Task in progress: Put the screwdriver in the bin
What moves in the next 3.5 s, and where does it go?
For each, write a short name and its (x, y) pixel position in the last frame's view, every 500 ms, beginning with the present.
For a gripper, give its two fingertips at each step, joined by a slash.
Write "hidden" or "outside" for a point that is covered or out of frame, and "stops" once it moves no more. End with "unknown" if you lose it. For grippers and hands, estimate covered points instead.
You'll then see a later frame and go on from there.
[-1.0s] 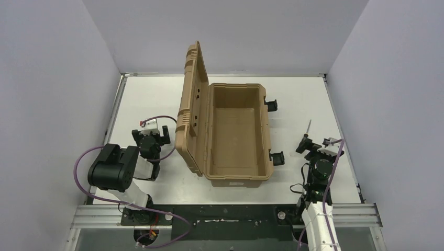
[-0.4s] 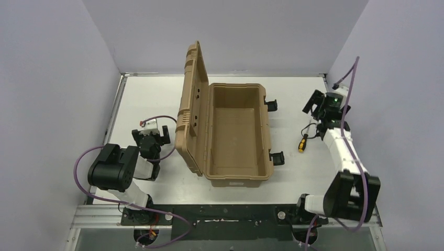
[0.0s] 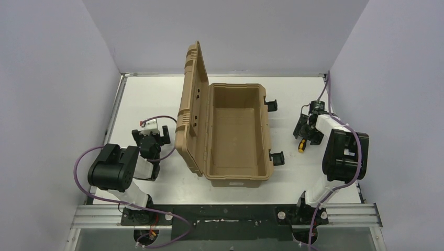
yellow and black screwdriver: (305, 137) (305, 128) (249, 81) (236, 126) (235, 136) stops
right gripper: (295, 136)/(315, 143) (302, 130)/(308, 132) (247, 89)/(253, 91) (235, 130)/(241, 129) (230, 136)/(244, 135) (238, 123)/(260, 124) (270, 92)/(294, 96) (302, 119)/(323, 128)

